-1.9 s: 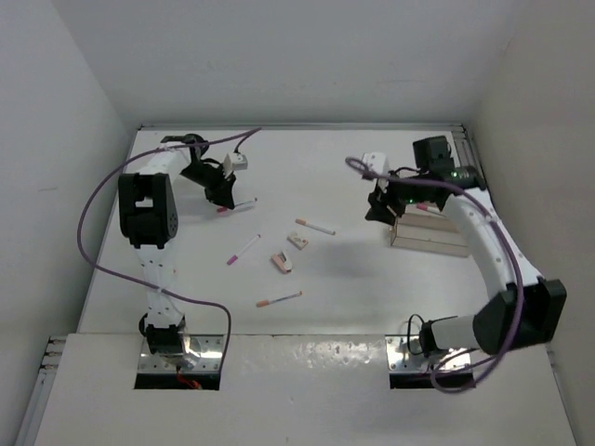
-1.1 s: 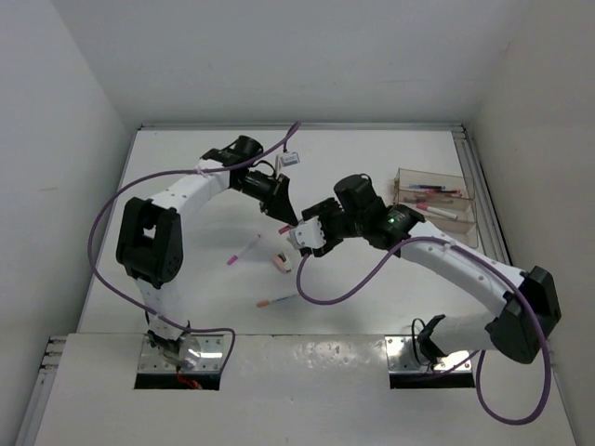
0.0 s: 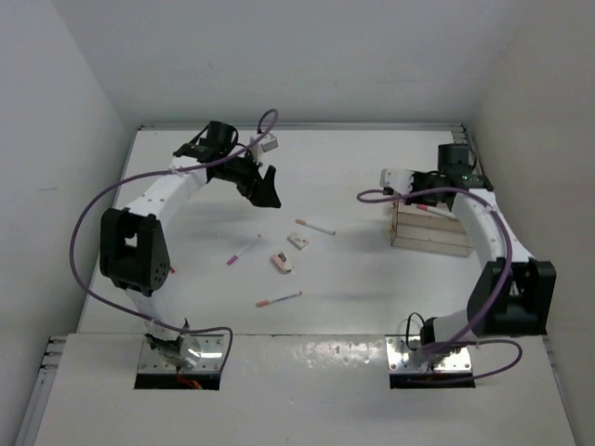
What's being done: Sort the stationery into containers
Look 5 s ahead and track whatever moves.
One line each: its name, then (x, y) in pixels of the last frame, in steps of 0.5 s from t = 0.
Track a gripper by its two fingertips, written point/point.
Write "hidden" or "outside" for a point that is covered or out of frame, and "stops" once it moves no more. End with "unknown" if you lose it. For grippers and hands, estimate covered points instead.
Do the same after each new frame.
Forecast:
white marker with pink cap: hidden (427, 204) hidden (437, 212) (437, 212) hidden hidden (437, 212) hidden (437, 212) (437, 212)
white marker with peach cap: (315, 227) (315, 227) (315, 227) (315, 227) (319, 227) (332, 229) (343, 238) hidden hidden hidden (425, 205)
robot's left gripper: (268, 190)/(281, 205) (280, 184)/(293, 203) (301, 195)/(304, 208) (307, 215)/(307, 228) (312, 225)/(311, 227) (321, 230)/(321, 232) (334, 240)/(334, 241) (339, 246)/(340, 247) (333, 233)/(337, 242) (293, 197)/(300, 208) (252, 197)/(267, 213)
robot's right gripper: (412, 194)/(412, 190) (429, 205)/(430, 202) (431, 216)/(432, 211) (426, 210)/(429, 201) (406, 202)/(410, 191) (396, 218)/(400, 204) (362, 246)/(359, 222) (352, 254)/(345, 234) (358, 235)/(357, 232) (428, 201)/(428, 198) (434, 215)/(435, 205)

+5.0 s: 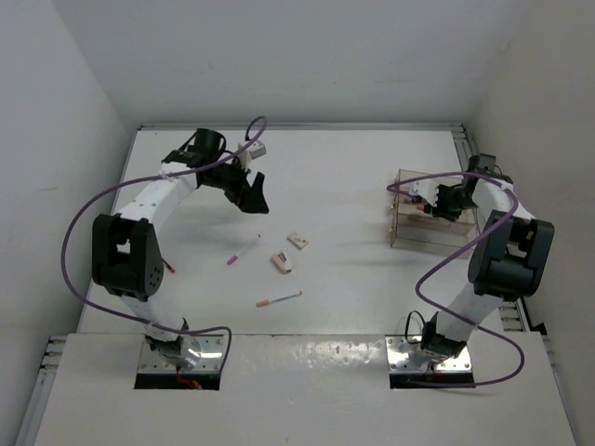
white marker with magenta cap: (244, 249) (244, 249) (244, 249) (246, 242) (290, 231) (295, 242) (315, 227) hidden (430, 215) stops
robot's left gripper: (255, 196)/(269, 211) (232, 238)/(246, 255) (232, 250)/(241, 258) (239, 248)/(241, 250) (284, 236)/(285, 237) (288, 249)/(288, 249) (287, 247)/(291, 251) (240, 197)/(261, 216) (240, 204)/(257, 227) (257, 257)/(263, 281) (269, 279)/(269, 304)
robot's right gripper: (433, 215)/(434, 206) (428, 209)/(433, 195) (404, 211)/(410, 196) (392, 216)/(397, 200) (342, 248)/(337, 224) (309, 253)/(298, 236) (300, 237)/(298, 234) (421, 202)/(422, 198) (435, 208)/(435, 204) (435, 217)/(437, 203) (417, 203)/(424, 186)

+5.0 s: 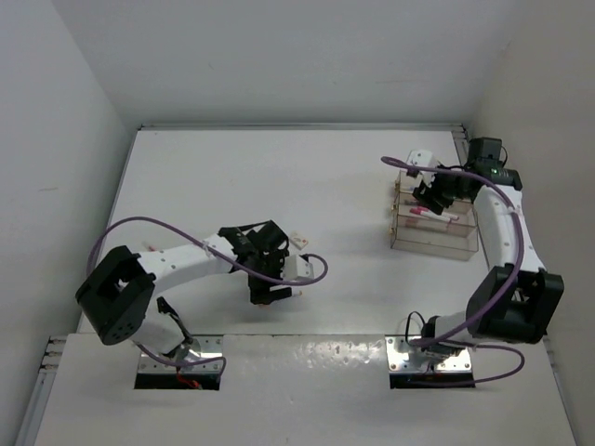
marker with orange cap and blue label: (279, 299) hidden (291, 289) (299, 278) (307, 255) (305, 253) (305, 255) (331, 228) (417, 207) (427, 207) (428, 210)
robot's left gripper: (269, 278)/(269, 303) (272, 287)/(272, 307) (286, 289)/(287, 292) (311, 267)/(312, 269) (309, 257)/(309, 258) (303, 258)/(303, 258) (304, 257)/(304, 257) (290, 242)/(295, 243) (218, 196)/(240, 207) (173, 213)/(196, 220) (154, 235)/(175, 238)
robot's right gripper: (418, 203)/(426, 185) (411, 208)/(420, 190) (413, 213)/(422, 198) (401, 246)/(403, 229) (357, 274)/(349, 258) (329, 255)/(323, 240) (313, 252)/(307, 241) (335, 228)/(334, 225) (433, 204)/(434, 201) (439, 211)/(439, 207) (440, 215)/(442, 202)

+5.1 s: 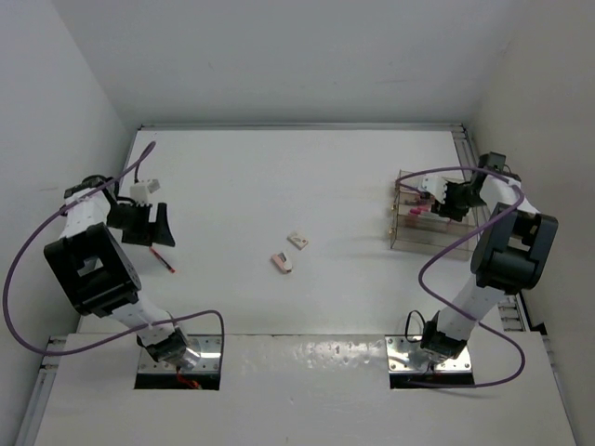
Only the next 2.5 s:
red pen: (162, 259) (162, 259) (167, 254) (199, 228) (257, 168) (280, 165)
robot's left gripper: (152, 244)/(174, 244) (156, 258)/(171, 251) (164, 257)/(169, 255) (200, 220)/(201, 220) (261, 173)/(262, 173) (283, 171)/(283, 172)
robot's right gripper: (440, 215)/(442, 200) (433, 202)/(438, 187) (418, 203)/(425, 187) (384, 200)/(391, 188) (307, 180)/(311, 169) (284, 188)/(286, 177)

